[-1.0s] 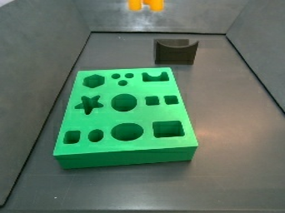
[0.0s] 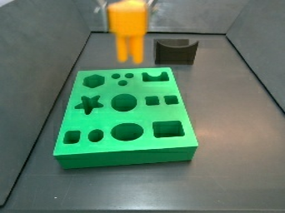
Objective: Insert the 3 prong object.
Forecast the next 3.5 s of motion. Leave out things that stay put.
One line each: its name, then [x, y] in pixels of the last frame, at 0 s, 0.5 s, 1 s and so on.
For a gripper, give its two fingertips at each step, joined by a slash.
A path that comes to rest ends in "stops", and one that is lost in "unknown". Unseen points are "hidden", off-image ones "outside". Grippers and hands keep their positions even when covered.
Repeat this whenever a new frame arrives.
orange three-prong object: [128, 27] [122, 38] [115, 49] [114, 53] [116, 53] [119, 53] [120, 59] [121, 65]
robot gripper: [106, 31]/[148, 29] [102, 41]/[140, 41] [97, 51]/[133, 53] [97, 53]/[130, 58] [100, 51]/[130, 58] [104, 49]/[130, 59] [106, 56]/[132, 66] [108, 63]/[133, 73]

